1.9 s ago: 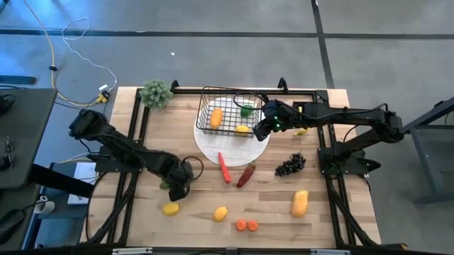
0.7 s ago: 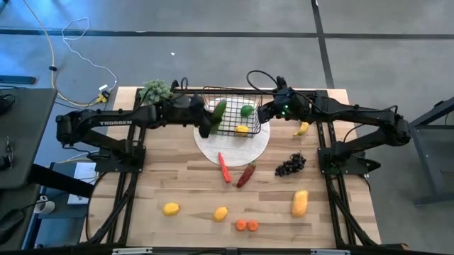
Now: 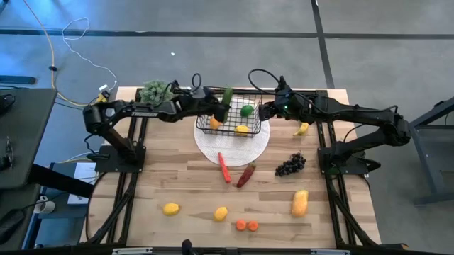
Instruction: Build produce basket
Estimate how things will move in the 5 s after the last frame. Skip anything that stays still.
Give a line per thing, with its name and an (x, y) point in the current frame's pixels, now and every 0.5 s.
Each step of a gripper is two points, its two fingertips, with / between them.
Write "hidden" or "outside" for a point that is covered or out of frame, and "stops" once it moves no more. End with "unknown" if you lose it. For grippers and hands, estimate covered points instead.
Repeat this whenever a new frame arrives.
green cucumber: (226, 103) (226, 103) (227, 116) stops
robot's left gripper: (227, 105)/(230, 107) (226, 106)/(230, 108) (225, 105)/(231, 108) (228, 99)/(232, 103) (220, 92)/(223, 99) (207, 96)/(210, 104) (197, 109)/(201, 115) (193, 132)/(195, 137) (191, 141)/(194, 146) stops
robot's right gripper: (261, 106)/(268, 104) (261, 106)/(268, 104) (261, 108)/(269, 106) (265, 111)/(273, 110) (269, 121)/(277, 121) (266, 141)/(274, 140) (253, 151)/(259, 146) (244, 155)/(246, 146) (242, 172)/(238, 162) (244, 179)/(239, 171) (247, 182)/(243, 174)

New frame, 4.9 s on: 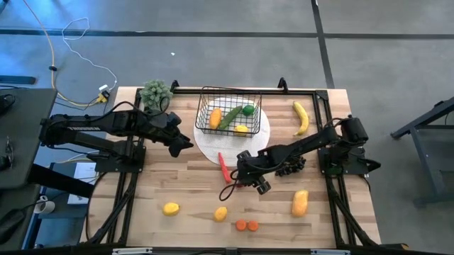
purple sweet potato: (246, 175) (246, 175) (245, 175) (241, 168) (236, 156) (227, 126) (228, 105) (229, 102) (230, 106) (229, 115) (231, 120)
robot's left gripper: (190, 140)/(193, 145) (190, 139)/(193, 144) (189, 139)/(193, 144) (189, 131)/(193, 137) (189, 126)/(192, 134) (187, 121)/(191, 132) (182, 113)/(189, 126) (182, 111)/(188, 125) (183, 114)/(189, 128) (183, 112)/(191, 128) (177, 115)/(185, 130)
robot's right gripper: (247, 181)/(242, 174) (249, 182)/(244, 174) (250, 181)/(248, 178) (248, 181)/(248, 179) (236, 162)/(236, 160) (221, 125)/(222, 124) (226, 98)/(227, 98) (226, 99)/(227, 99) (226, 104)/(228, 105) (225, 103)/(229, 105) (227, 99)/(231, 100)

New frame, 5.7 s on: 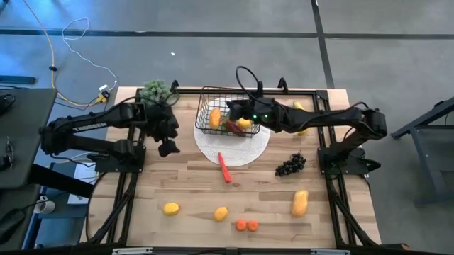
yellow lemon: (171, 209) (171, 209) (171, 209) (171, 209) (171, 209) (174, 209) (176, 206) (181, 198) (198, 170) (214, 140) (221, 115)
robot's left gripper: (174, 139)/(179, 152) (165, 159)/(169, 174) (164, 173)/(164, 191) (166, 190)/(167, 209) (169, 196)/(170, 216) (170, 198)/(172, 217) (170, 203)/(171, 211) (179, 196)/(181, 204) (199, 166)/(201, 173) (217, 139)/(218, 146) (223, 113)/(225, 120)
robot's right gripper: (227, 102)/(232, 101) (233, 111)/(237, 109) (234, 122)/(238, 119) (235, 126)/(239, 123) (236, 127)/(240, 124) (237, 128)/(241, 125) (237, 129)/(241, 125) (237, 128)/(241, 125) (237, 120)/(241, 117) (238, 112)/(242, 109) (240, 101)/(244, 99)

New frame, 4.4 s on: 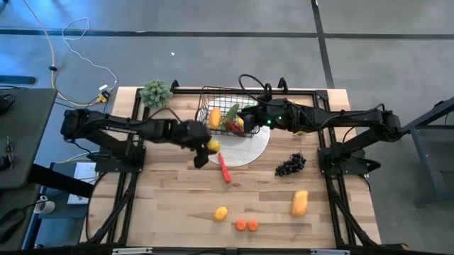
yellow lemon: (213, 145) (219, 120) (221, 102) (222, 97) (231, 100) (236, 112) (240, 122) stops
robot's left gripper: (215, 145)/(216, 152) (222, 118)/(224, 125) (223, 97)/(226, 104) (225, 92)/(227, 100) (234, 99)/(236, 106) (238, 112)/(241, 119) (240, 115)/(243, 125) (233, 104)/(237, 114) (217, 99)/(220, 111) (208, 110)/(212, 120) (206, 124)/(210, 133)
robot's right gripper: (237, 113)/(242, 110) (239, 103)/(244, 101) (242, 97)/(247, 95) (247, 90)/(253, 89) (248, 88)/(253, 87) (247, 90)/(253, 89) (248, 91)/(253, 89) (245, 95)/(250, 94) (238, 123)/(242, 120) (246, 146)/(251, 143) (259, 168)/(266, 164)

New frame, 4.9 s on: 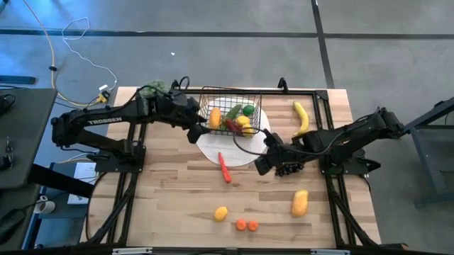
oblong yellow-orange fruit: (300, 203) (300, 203) (300, 203) (300, 203) hidden hidden hidden hidden hidden (260, 175) (243, 160)
robot's left gripper: (207, 122)/(211, 131) (206, 128)/(211, 138) (207, 129)/(211, 139) (207, 129)/(211, 139) (207, 129)/(211, 139) (207, 129)/(211, 139) (207, 130)/(211, 140) (206, 130)/(210, 140) (205, 130)/(208, 141) (208, 128)/(211, 139) (209, 123)/(211, 137)
robot's right gripper: (256, 164)/(262, 160) (269, 183)/(276, 179) (288, 195)/(300, 191) (297, 203)/(311, 202) (294, 204)/(308, 204) (294, 205)/(308, 205) (294, 207)/(307, 207) (293, 209)/(301, 209) (271, 195)/(278, 193) (259, 183)/(265, 181) (243, 171)/(249, 169)

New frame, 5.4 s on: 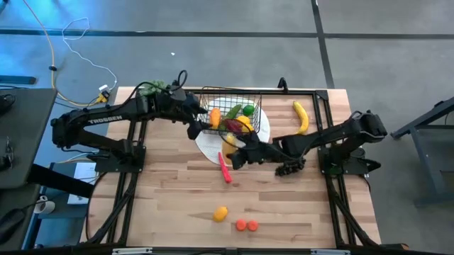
oblong yellow-orange fruit: (229, 148) (225, 138) (221, 127) (217, 119) (214, 116) (211, 114) (211, 109) (211, 109) (211, 112) (211, 114) (209, 116)
robot's left gripper: (208, 113)/(212, 126) (211, 115)/(214, 128) (215, 112)/(218, 124) (216, 105)/(220, 116) (218, 107)/(220, 115) (211, 105)/(215, 113) (210, 99)/(215, 106) (210, 102)/(216, 107) (210, 107)/(218, 112) (210, 107)/(218, 110) (207, 103)/(216, 106)
robot's right gripper: (228, 155)/(233, 153) (223, 137)/(227, 133) (218, 127)/(222, 122) (216, 128)/(219, 122) (215, 127)/(220, 121) (217, 124)/(223, 118) (221, 114)/(229, 109) (244, 93)/(254, 90) (260, 86)/(270, 83) (265, 91)/(275, 87) (267, 94)/(276, 89)

